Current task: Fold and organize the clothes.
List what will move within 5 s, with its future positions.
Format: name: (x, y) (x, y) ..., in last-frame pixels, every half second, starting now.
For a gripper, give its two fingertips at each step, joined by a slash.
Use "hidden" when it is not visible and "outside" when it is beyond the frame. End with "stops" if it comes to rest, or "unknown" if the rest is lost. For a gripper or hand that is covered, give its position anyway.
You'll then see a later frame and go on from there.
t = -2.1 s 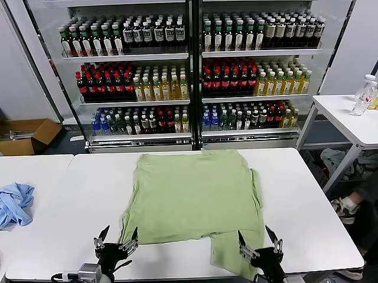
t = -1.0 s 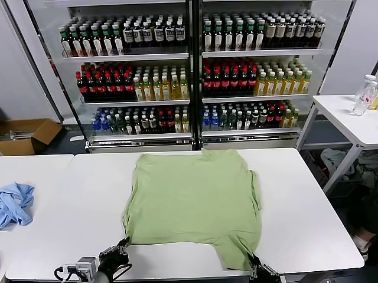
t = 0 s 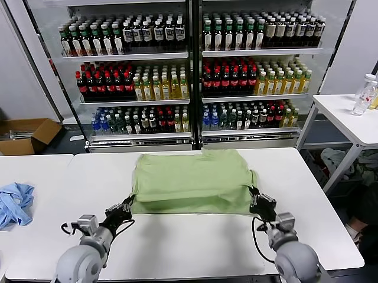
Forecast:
green polo shirt: (194, 183) (194, 183) (194, 183) (195, 185) (197, 195) (199, 206) (201, 217) (201, 217) (200, 217) stops
robot's left gripper: (133, 195)/(134, 195) (127, 194)/(138, 194) (125, 204)/(139, 204) (132, 207)/(134, 207) (134, 226)/(135, 226) (121, 238)/(130, 238) (117, 210)/(140, 209) (130, 186)/(150, 187) (137, 185)/(148, 186) (141, 190)/(142, 190) (142, 184)/(143, 184)
robot's right gripper: (245, 181)/(243, 181) (254, 188)/(241, 191) (260, 199)/(243, 203) (256, 207)/(251, 209) (262, 232)/(260, 233) (279, 216)/(263, 220) (268, 182)/(246, 185) (251, 164)/(232, 166) (240, 169)/(230, 170) (231, 169)/(230, 169) (236, 158)/(235, 158)

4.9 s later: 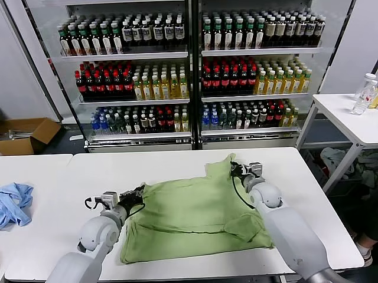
green polo shirt: (198, 214) (198, 219) (198, 226) (197, 228) (190, 228) (174, 228) (158, 227) (136, 222) (149, 222) (154, 222) (154, 222)
robot's left gripper: (142, 186)/(143, 186) (140, 189)/(141, 189) (136, 209)/(138, 209) (128, 215)/(139, 216) (123, 225)/(144, 225) (133, 231)/(140, 230) (83, 217)/(85, 216) (73, 193)/(75, 192) (132, 192)/(133, 191) (161, 192)/(165, 189) (131, 197)/(148, 192)
robot's right gripper: (234, 159)/(233, 159) (245, 171)/(243, 171) (255, 200)/(254, 200) (261, 212)/(247, 214) (266, 209)/(243, 213) (272, 195)/(248, 199) (267, 188)/(243, 192) (263, 187)/(240, 191) (259, 185)/(235, 190) (254, 183)/(231, 189) (253, 183)/(230, 189)

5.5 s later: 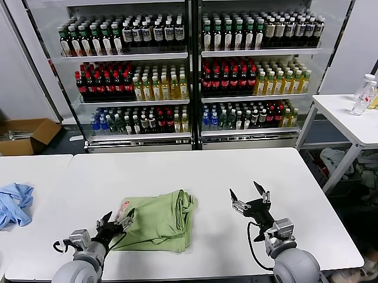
green polo shirt: (155, 223) (156, 223) (140, 220) (118, 214) (134, 209) (151, 203) (165, 205) (165, 205) (176, 202) (187, 200) (198, 197)
robot's left gripper: (113, 211)/(134, 208) (126, 216)/(135, 213) (127, 212)/(128, 211) (61, 192)/(62, 191) (112, 182)/(114, 182) (179, 188)/(181, 188) (164, 184)/(179, 184) (113, 194)/(137, 192) (104, 197)/(129, 195) (108, 197)/(133, 196) (114, 197)/(140, 197)
robot's right gripper: (254, 183)/(231, 189) (257, 180)/(234, 186) (258, 180)/(234, 186) (253, 177)/(230, 183) (255, 174)/(231, 181) (257, 171)/(233, 179) (234, 181)/(212, 186) (201, 196)/(184, 199) (202, 194)/(197, 195) (227, 183)/(221, 185) (248, 178)/(229, 184)

